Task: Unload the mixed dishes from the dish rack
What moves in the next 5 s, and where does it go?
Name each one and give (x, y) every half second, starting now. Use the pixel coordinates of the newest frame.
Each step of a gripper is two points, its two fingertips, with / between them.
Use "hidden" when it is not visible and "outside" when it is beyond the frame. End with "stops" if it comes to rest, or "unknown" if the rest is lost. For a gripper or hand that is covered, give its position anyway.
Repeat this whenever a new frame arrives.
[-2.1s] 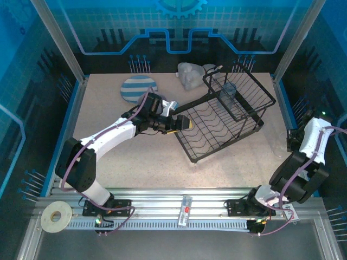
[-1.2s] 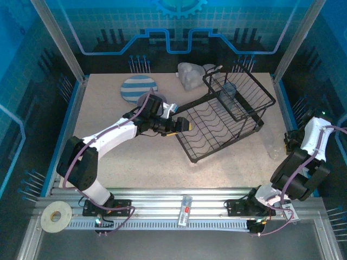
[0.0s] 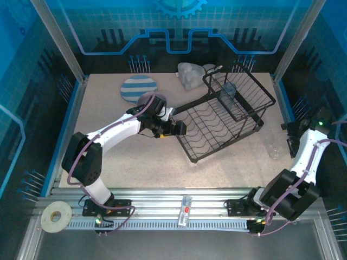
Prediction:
translucent blue cup: (227, 96) (227, 96) (227, 96) (227, 96) (227, 96) (226, 97) (223, 100) (218, 104) stops
black wire dish rack: (223, 113) (223, 113) (223, 113) (223, 113) (223, 113) (222, 114) (219, 117) (215, 122) (213, 123) stops
robot's left gripper: (170, 135)/(185, 134) (172, 131)/(186, 130) (169, 132)/(183, 131) (179, 129)/(191, 127) (193, 118)/(204, 127) (205, 110)/(214, 122) (210, 109)/(220, 120) (208, 106)/(222, 115) (206, 102)/(222, 109) (209, 106)/(225, 111) (209, 106)/(225, 109)
robot's right gripper: (284, 131)/(290, 150) (287, 129)/(294, 148) (286, 116)/(295, 134) (270, 96)/(280, 108) (263, 102)/(268, 108) (262, 105)/(263, 106) (258, 109)/(258, 110) (255, 114)/(255, 114) (254, 115)/(255, 116) (254, 117)/(254, 117) (251, 119)/(252, 119)

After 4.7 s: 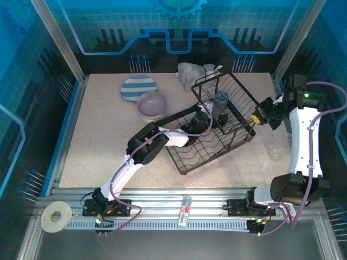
translucent blue cup: (219, 106) (219, 105) (219, 106) (218, 110) (218, 114) (216, 119) (212, 121) (203, 116) (189, 105) (180, 93) (183, 91)
black wire dish rack: (211, 123) (211, 125) (211, 125) (212, 125) (214, 126) (217, 123) (221, 119) (224, 116) stops
robot's left gripper: (209, 109)/(224, 113) (209, 105)/(225, 107) (213, 105)/(225, 107) (213, 108)/(224, 112) (213, 113)/(223, 117) (211, 118)/(220, 123) (207, 119)/(217, 124) (199, 114)/(209, 119) (183, 105)/(194, 105) (176, 98)/(184, 90) (181, 98)/(186, 86)
robot's right gripper: (252, 118)/(253, 119) (251, 120)/(252, 120) (252, 121)/(252, 122) (255, 121)/(255, 121) (258, 117)/(258, 118) (264, 114)/(264, 114) (267, 108)/(268, 109) (270, 98)/(271, 105) (273, 85)/(279, 103) (244, 76)/(266, 83) (198, 105)/(219, 89)

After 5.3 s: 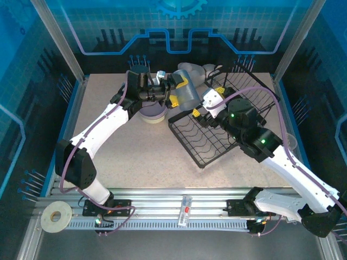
translucent blue cup: (185, 90) (185, 90) (185, 89) (186, 91) (185, 92) (186, 87) (196, 76) (236, 60) (306, 84) (304, 108) (303, 123)
robot's left gripper: (183, 97)/(187, 84) (183, 98)/(187, 84) (184, 96)/(187, 82) (185, 97)/(187, 83) (185, 99)/(187, 84) (187, 95)/(188, 75) (187, 88)/(189, 71) (186, 76)/(190, 67) (202, 79)/(207, 80) (201, 89)/(207, 91) (194, 101)/(200, 106)
robot's right gripper: (197, 109)/(215, 92) (194, 104)/(210, 88) (193, 100)/(205, 88) (193, 97)/(197, 92) (195, 95)/(196, 94) (196, 91)/(196, 90) (207, 80)/(208, 80) (251, 67)/(252, 66) (318, 91)/(319, 92) (318, 124)/(319, 124) (310, 130)/(311, 131)

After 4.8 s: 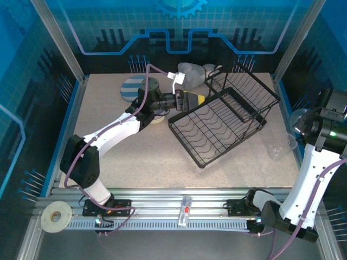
translucent blue cup: (303, 121) (302, 125) (298, 128) (293, 135) (289, 138) (286, 141) (285, 139) (278, 132) (278, 130) stops
clear plastic cup: (282, 146) (282, 146) (282, 146) (282, 146) (282, 146) (282, 146) (281, 144) (274, 136) (274, 134) stops
robot's left gripper: (198, 96)/(204, 98) (188, 104)/(195, 113) (180, 109)/(189, 117) (177, 107)/(187, 114) (176, 106)/(186, 114) (177, 105)/(186, 112) (177, 105)/(186, 112) (177, 106)/(187, 112) (179, 104)/(188, 110) (180, 105)/(189, 109) (185, 119)/(195, 123)
robot's right gripper: (313, 128)/(313, 129) (308, 134)/(309, 134) (304, 137)/(304, 137) (300, 142)/(301, 143) (298, 143)/(299, 143) (294, 147)/(294, 147) (292, 146)/(292, 146) (286, 137)/(286, 138) (285, 130)/(288, 136) (290, 117)/(298, 131) (277, 105)/(286, 115)

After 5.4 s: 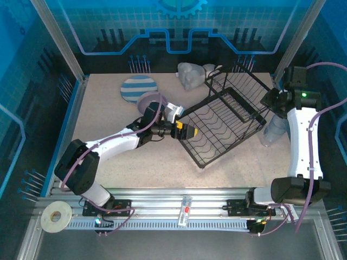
black wire dish rack: (224, 115) (222, 113) (215, 108) (210, 104) stops
robot's left gripper: (186, 127)/(197, 131) (186, 130)/(197, 134) (186, 131)/(197, 134) (186, 129)/(197, 132) (185, 115)/(196, 120) (148, 104)/(165, 104) (123, 112)/(142, 110) (117, 113)/(135, 110) (117, 112)/(135, 110) (114, 120)/(132, 120) (113, 121)/(131, 120)
robot's right gripper: (266, 102)/(276, 109) (258, 99)/(267, 105) (245, 85)/(253, 90) (239, 77)/(249, 82) (250, 70)/(270, 79) (248, 110)/(268, 117) (236, 119)/(256, 121) (228, 117)/(247, 116) (226, 116)/(244, 114) stops

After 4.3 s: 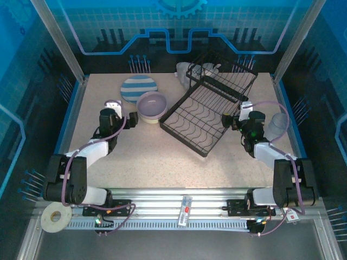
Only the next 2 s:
robot's left gripper: (115, 113)/(133, 113) (113, 121)/(131, 121) stops
robot's right gripper: (225, 114)/(244, 112) (226, 114)/(244, 112) (225, 121)/(242, 118) stops

